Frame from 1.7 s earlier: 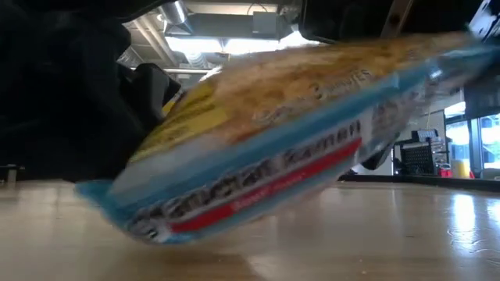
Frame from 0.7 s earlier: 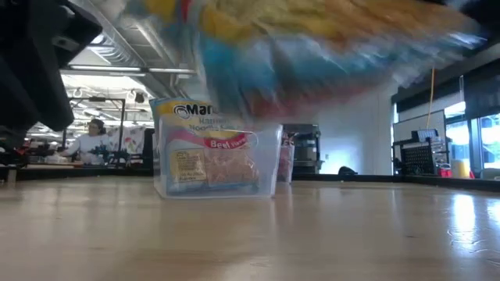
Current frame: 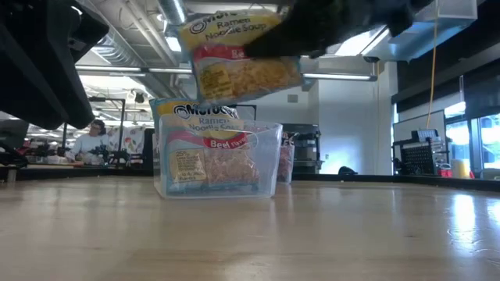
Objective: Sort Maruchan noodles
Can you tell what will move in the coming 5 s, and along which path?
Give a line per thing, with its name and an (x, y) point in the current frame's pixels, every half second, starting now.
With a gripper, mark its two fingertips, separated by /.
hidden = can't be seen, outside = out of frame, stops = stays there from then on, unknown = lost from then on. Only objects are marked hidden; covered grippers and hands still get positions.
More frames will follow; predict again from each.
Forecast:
yellow beef ramen packet: (240, 57) (232, 81) (224, 105) (224, 123) (228, 127) (221, 142) (222, 143) (221, 143) (220, 143) (199, 142) (180, 141)
clear plastic bin: (217, 158) (218, 158) (219, 158) (223, 158) (223, 158) (220, 158) (220, 158) (219, 158) (218, 158) (199, 158) (180, 158)
robot's left gripper: (85, 122)/(60, 124) (90, 122)/(67, 124) (90, 122)/(67, 124) (91, 122)/(67, 124) (96, 123)/(75, 125) (97, 123)/(76, 125) (99, 123)/(78, 125) (95, 177)/(82, 185) (120, 170)/(121, 177) (128, 167)/(130, 175) (96, 168)/(96, 177)
robot's right gripper: (246, 51)/(243, 55) (222, 80)/(219, 83) (217, 120)/(214, 122) (237, 109)/(229, 118) (243, 53)/(237, 71) (214, 103)/(214, 103) (229, 66)/(228, 67) (305, 152)/(304, 152) (286, 162)/(286, 162) (267, 164)/(266, 164) (257, 166)/(256, 166)

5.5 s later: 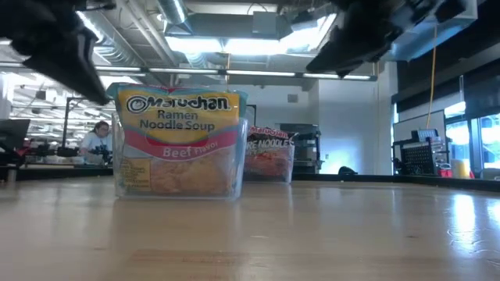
robot's left gripper: (107, 105)/(106, 106) (155, 62)/(155, 62) (154, 70)/(154, 70) (146, 74)/(146, 74) (144, 70)/(144, 70) (143, 69)/(143, 69) (132, 66)/(131, 66) (134, 72)/(134, 71) stops
robot's right gripper: (310, 70)/(309, 71) (345, 40)/(343, 42) (373, 8)/(372, 10) (407, 24)/(405, 25) (414, 62)/(412, 63) stops

